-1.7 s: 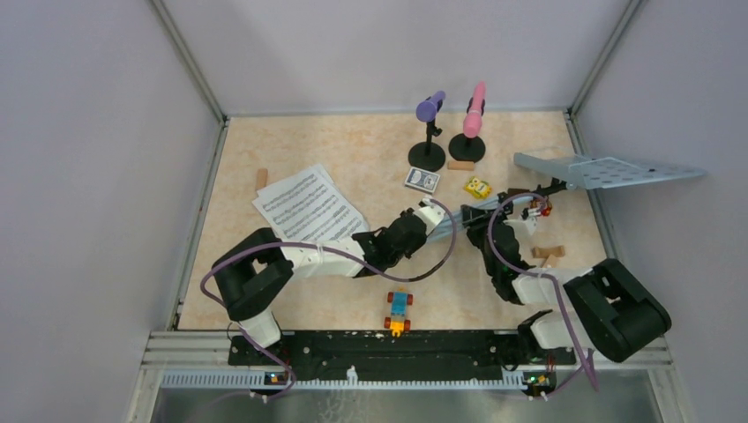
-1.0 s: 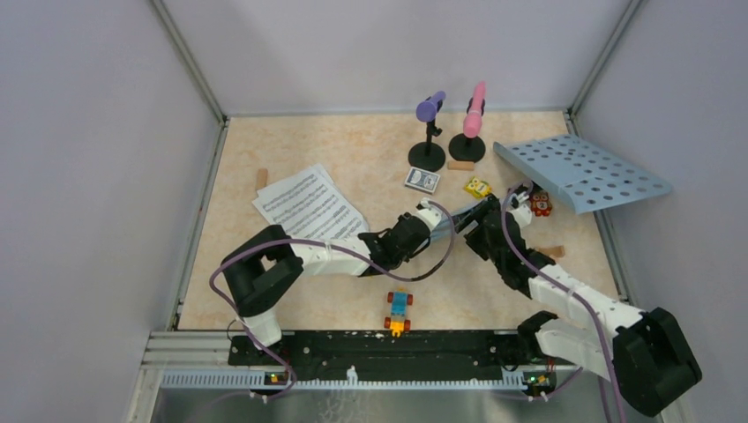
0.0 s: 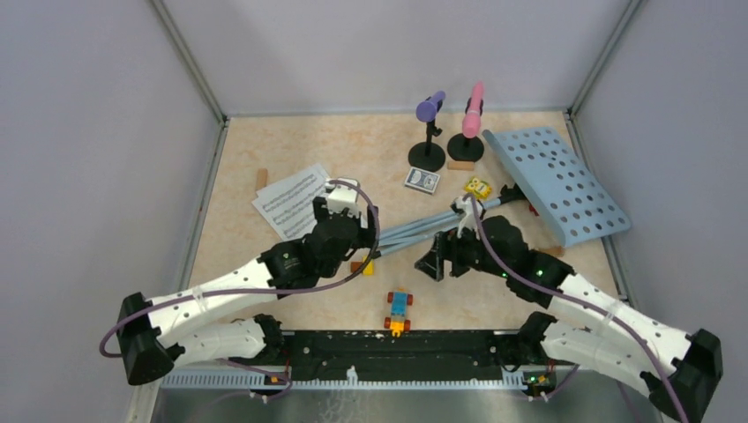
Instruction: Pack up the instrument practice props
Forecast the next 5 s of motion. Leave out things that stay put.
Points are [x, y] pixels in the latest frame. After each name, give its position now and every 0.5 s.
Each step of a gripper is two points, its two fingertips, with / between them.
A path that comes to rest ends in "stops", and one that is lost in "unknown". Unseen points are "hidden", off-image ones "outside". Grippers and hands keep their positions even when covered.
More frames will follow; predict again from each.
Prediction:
purple toy microphone: [430, 106] [430, 106] [430, 106] [430, 106] [430, 106] [430, 106] [426, 101] [423, 104] [402, 139] [405, 212] [420, 233]
pink toy microphone: [473, 111] [473, 111] [473, 111] [473, 111] [473, 111] [473, 111] [474, 103] [475, 97] stops
black microphone stand: [428, 147] [428, 147] [428, 147] [428, 147] [428, 147] [428, 147] [425, 144] [422, 145] [398, 174] [408, 246] [423, 265]
blue and yellow toy car: [399, 313] [357, 314] [316, 314] stops
deck of playing cards: [422, 180] [422, 180] [422, 180] [422, 180] [422, 180] [422, 180] [422, 180] [421, 182] [422, 195] stops
robot's left gripper: [342, 213]/[377, 219] [320, 220]/[356, 222] [297, 196]/[336, 193] [294, 195]/[334, 192] [295, 195]/[332, 189] [297, 211]/[332, 209] [292, 214]/[327, 212] [289, 216]/[325, 214] [281, 213]/[316, 213] [285, 214]/[319, 216] [301, 216]/[333, 221]
robot's right gripper: [417, 262]/[436, 254] [411, 305]/[436, 299] [317, 285]/[337, 287] [362, 202]/[386, 200] [427, 154]/[452, 155] [419, 136]/[441, 131] [421, 118]/[439, 115] [422, 116]/[427, 115] [391, 142]/[396, 138] [399, 220]/[404, 215] [419, 238]/[425, 236]

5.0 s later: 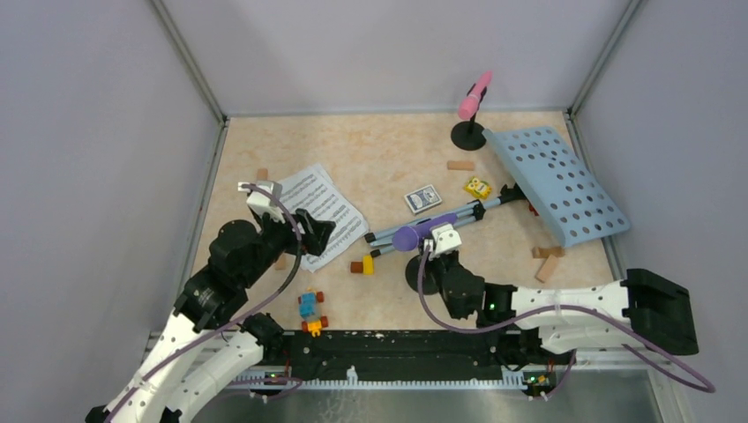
purple toy microphone: [421, 233] [425, 233] [427, 235] [428, 234] [429, 234] [429, 232] [429, 231] [428, 230] [418, 237] [402, 219] [385, 192]
black microphone stand: [424, 264] [424, 263] [425, 263] [425, 263] [425, 263] [427, 262] [428, 261] [425, 264] [434, 265] [439, 264] [443, 263]
robot's left gripper: [302, 215]/[334, 221] [325, 196]/[355, 207] [340, 164]/[370, 177] [396, 186]/[427, 207] [400, 213]/[429, 237] [409, 241]/[425, 256] [410, 244]/[425, 258] [407, 242]/[423, 256] [388, 247]/[406, 258] [336, 252]/[355, 260] [342, 210]/[361, 209]
robot's right gripper: [420, 237]/[427, 234] [410, 241]/[438, 234] [426, 254]/[447, 244] [418, 252]/[436, 243] [421, 246]/[436, 240] [424, 246]/[433, 242] [421, 243]/[433, 238] [424, 234]/[428, 232] [438, 234]/[442, 232] [455, 226]/[460, 226] [451, 233]/[456, 231]

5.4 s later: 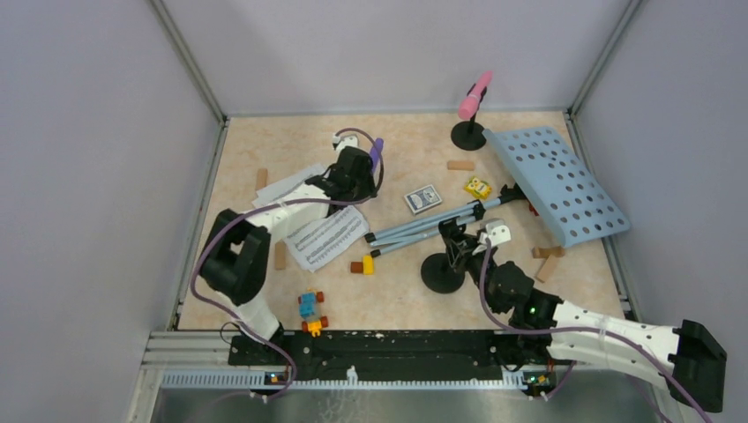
purple toy microphone: [369, 167] [383, 170] [395, 179] [401, 182] stops
black microphone stand: [445, 262] [442, 264] [442, 268] [446, 271] [421, 232] [376, 185] [338, 148] stops
robot's left gripper: [356, 190]/[373, 187] [375, 186]/[391, 183] [383, 199]/[401, 195] [379, 211]/[408, 205] [348, 178]/[381, 169] [296, 234]/[327, 222] [294, 243]/[323, 230] [291, 248]/[321, 235] [297, 251]/[327, 239] [311, 250]/[340, 240] [307, 249]/[337, 239]
robot's right gripper: [447, 234]/[452, 232] [445, 235]/[450, 234] [447, 237]/[451, 236] [448, 238]/[453, 236] [427, 200]/[433, 198] [360, 139]/[365, 136] [326, 121]/[330, 119] [336, 144]/[357, 131] [439, 130]/[466, 118] [515, 123]/[542, 122] [488, 110]/[509, 105]

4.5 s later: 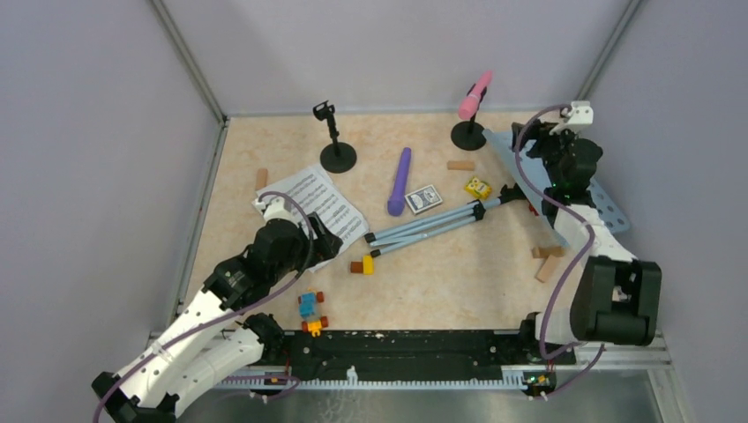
pink toy microphone: [475, 96] [475, 96] [473, 96] [463, 95] [444, 94] [440, 159] [431, 238] [428, 242] [429, 253] stops
black microphone stand: [470, 129] [470, 129] [469, 129] [460, 129] [443, 129] [441, 186] [443, 265] [433, 265] [434, 271] stops
robot's left gripper: [311, 250]/[340, 240] [307, 249]/[337, 239] [311, 245]/[342, 236] [311, 244]/[342, 235] [308, 234]/[340, 227] [305, 189]/[338, 190] [352, 206]/[380, 218] [381, 231]/[410, 249] [397, 248]/[423, 264] [407, 263]/[429, 280] [416, 253]/[435, 269]
robot's right gripper: [513, 124]/[540, 123] [488, 109]/[507, 104] [465, 116]/[480, 108] [460, 103]/[465, 101] [435, 106]/[439, 103] [427, 157]/[434, 152] [428, 244]/[434, 239] [419, 241]/[425, 237] [420, 252]/[425, 248] stops

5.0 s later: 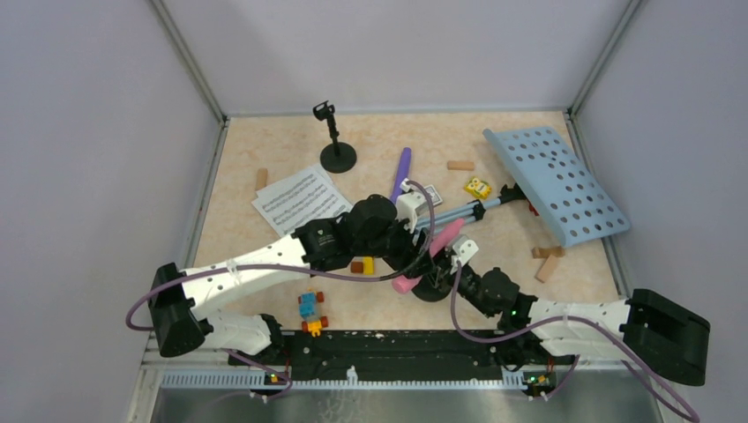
pink toy microphone: [425, 257] [429, 256] [431, 255] [434, 254] [434, 255] [432, 256] [426, 255] [394, 234] [359, 205] [370, 187] [379, 177]
black microphone stand: [434, 273] [437, 272] [439, 270] [441, 269] [442, 269] [444, 269] [451, 267] [458, 264] [465, 261] [462, 265] [461, 269]
robot's left gripper: [418, 253]/[435, 267] [420, 254]/[431, 263] [419, 257]/[429, 265] [409, 274]/[424, 288] [419, 259]/[432, 271] [422, 263]/[432, 272] [416, 260]/[427, 269] [358, 266]/[373, 272] [352, 212]/[367, 212] [367, 171]/[381, 173] [371, 184]/[383, 185]
robot's right gripper: [419, 257]/[424, 252] [425, 254]/[431, 249] [428, 251]/[434, 247] [433, 247]/[440, 244] [427, 252]/[433, 248] [429, 252]/[435, 248] [435, 246]/[440, 243] [467, 234]/[474, 233] [461, 239]/[467, 237] [457, 245]/[463, 242] [457, 247]/[463, 245]

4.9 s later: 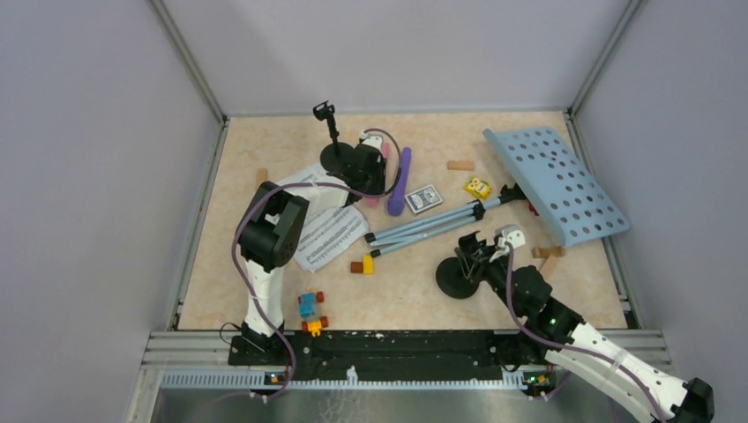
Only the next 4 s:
pink toy microphone: [379, 176] [380, 181] [381, 182] [381, 182] [381, 182] [374, 183] [363, 185] stops
black microphone stand: [460, 269] [462, 270] [456, 254] [442, 194] [430, 147] [412, 147] [400, 155] stops
robot's left gripper: [370, 183]/[383, 184] [365, 192]/[386, 193] [352, 176]/[382, 175] [320, 199]/[352, 201] [311, 218]/[343, 223] [308, 217]/[341, 223] [301, 220]/[335, 224] [289, 225]/[324, 227] [281, 226]/[317, 224]
robot's right gripper: [457, 247]/[463, 245] [458, 247]/[464, 245] [457, 232]/[463, 230] [431, 169]/[438, 166] [423, 117]/[429, 115] [403, 126]/[409, 123] [404, 151]/[427, 142] [452, 173]/[482, 171] [503, 224]/[531, 220]

